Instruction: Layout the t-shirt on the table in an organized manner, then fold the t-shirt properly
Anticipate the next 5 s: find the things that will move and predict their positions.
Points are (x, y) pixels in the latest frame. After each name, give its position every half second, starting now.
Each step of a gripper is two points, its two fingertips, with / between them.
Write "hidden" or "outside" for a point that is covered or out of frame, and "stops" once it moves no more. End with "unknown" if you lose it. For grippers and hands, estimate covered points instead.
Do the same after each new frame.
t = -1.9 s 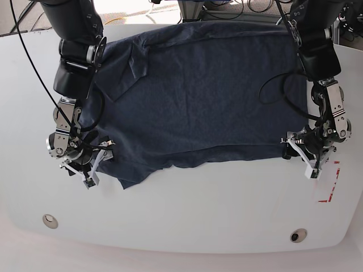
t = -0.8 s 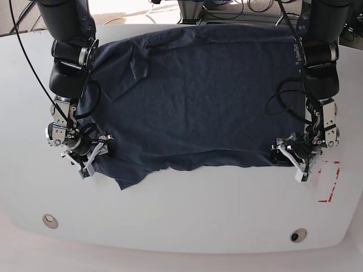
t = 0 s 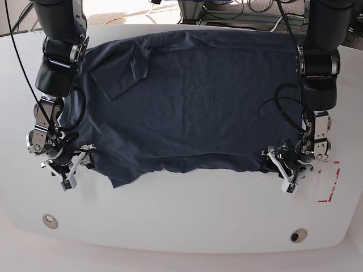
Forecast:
dark blue t-shirt: (185, 104) (185, 104) (185, 104) (184, 108) (183, 113) (183, 115) stops
robot's left gripper: (279, 178)/(264, 174) (296, 186)/(279, 180) (283, 162)/(282, 162) (280, 153)/(279, 153) (278, 162)/(278, 162) (276, 163)/(276, 163) (285, 171)/(285, 171) (295, 175)/(284, 170) (317, 167)/(300, 160) (315, 154)/(298, 145) (315, 153)/(298, 144)
robot's right gripper: (91, 166)/(75, 170) (96, 157)/(80, 164) (99, 148)/(96, 149) (106, 135)/(103, 136) (110, 138)/(108, 138) (105, 143)/(103, 144) (93, 158)/(91, 159) (93, 135)/(72, 145) (105, 94)/(85, 104) (106, 87)/(88, 96) (112, 79)/(94, 88)

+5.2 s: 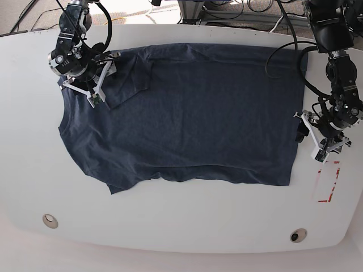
robot's left gripper: (315, 153)/(298, 144) (315, 153)/(298, 144) (314, 152)/(297, 143) (311, 132)/(295, 123) (313, 114)/(296, 104) (309, 88)/(293, 77) (308, 82)/(292, 71) (304, 81)/(288, 69) (303, 78)/(288, 66) (303, 77)/(288, 66) (302, 72)/(292, 65)
robot's right gripper: (112, 80)/(94, 88) (102, 84)/(99, 85) (100, 90)/(98, 91) (99, 95)/(97, 96) stops

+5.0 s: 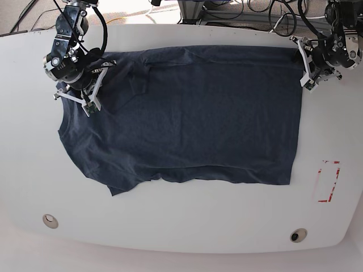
dark blue t-shirt: (181, 116) (181, 117) (181, 117) (181, 117) (181, 117) (181, 118) (181, 119) (181, 120) (181, 124) (180, 130) (180, 133)
robot's left gripper: (302, 72)/(292, 65) (302, 73)/(293, 66) (304, 73)/(295, 66) (311, 73)/(296, 62) (309, 71)/(294, 60) (302, 68)/(295, 63) (300, 68)/(299, 67) (301, 70)/(300, 70) (307, 80)/(306, 80) (315, 102)/(315, 102) (313, 119)/(312, 118)
robot's right gripper: (99, 95)/(97, 96) (98, 95)/(97, 96) (94, 95)/(92, 96) (94, 95)/(92, 96) (94, 95)/(92, 96) (94, 95)/(92, 96) (94, 95)/(92, 96) (94, 95)/(92, 96) (93, 99)/(92, 100) (90, 114)/(89, 115) (91, 120)/(90, 120)

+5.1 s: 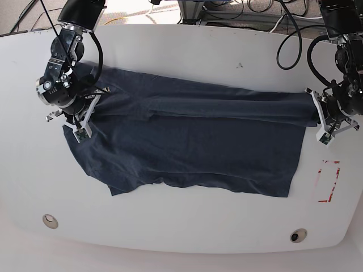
robot's left gripper: (313, 122)/(312, 122) (303, 133)/(303, 133) (292, 143)/(284, 137) (296, 151)/(285, 143) (316, 140)/(302, 131) (312, 138)/(299, 128) (304, 128)/(291, 116) (304, 127)/(290, 116) (304, 127)/(290, 116) stops
robot's right gripper: (91, 119)/(90, 120) (91, 119)/(90, 120) (92, 115)/(90, 116) (92, 115)/(90, 116) (95, 111)/(86, 115) (94, 111)/(62, 125) (87, 99)/(54, 108) (105, 105)/(74, 115) (93, 97)/(88, 98) (102, 102)/(98, 104) (105, 135)/(101, 136)

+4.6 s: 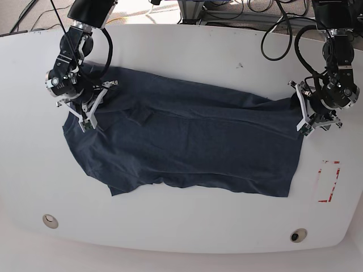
robot's left gripper: (304, 124)/(291, 113) (304, 124)/(290, 113) (308, 128)/(294, 118) (308, 134)/(289, 120) (308, 134)/(288, 120) (309, 134)/(289, 121) (318, 130)/(297, 119) (319, 112)/(300, 103) (312, 115)/(292, 107) (299, 118)/(281, 109) (291, 113)/(289, 112)
robot's right gripper: (102, 107)/(98, 108) (105, 140)/(102, 140) (78, 136)/(74, 137) (70, 95)/(45, 98) (79, 86)/(57, 88) (88, 82)/(67, 83) (79, 82)/(76, 82) stops

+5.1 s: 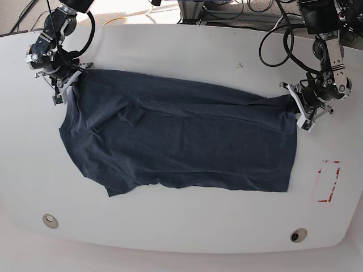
dark blue t-shirt: (176, 133) (177, 118) (180, 105) (182, 98) (183, 95) stops
robot's left gripper: (290, 112)/(289, 111) (295, 89)/(294, 88) (301, 72)/(300, 71) (303, 63)/(302, 63) (311, 65)/(299, 57) (321, 66)/(305, 55) (331, 79)/(310, 65) (331, 80)/(310, 66) (339, 84)/(318, 70) (340, 94)/(319, 81) (341, 101)/(320, 88)
robot's right gripper: (78, 81)/(74, 82) (70, 73)/(66, 73) (65, 55)/(62, 56) (66, 52)/(62, 53) (64, 48)/(60, 49) (68, 46)/(50, 52) (69, 52)/(44, 60) (64, 53)/(39, 62) (62, 47)/(35, 58) (66, 52)/(36, 63) (77, 81)/(45, 88)

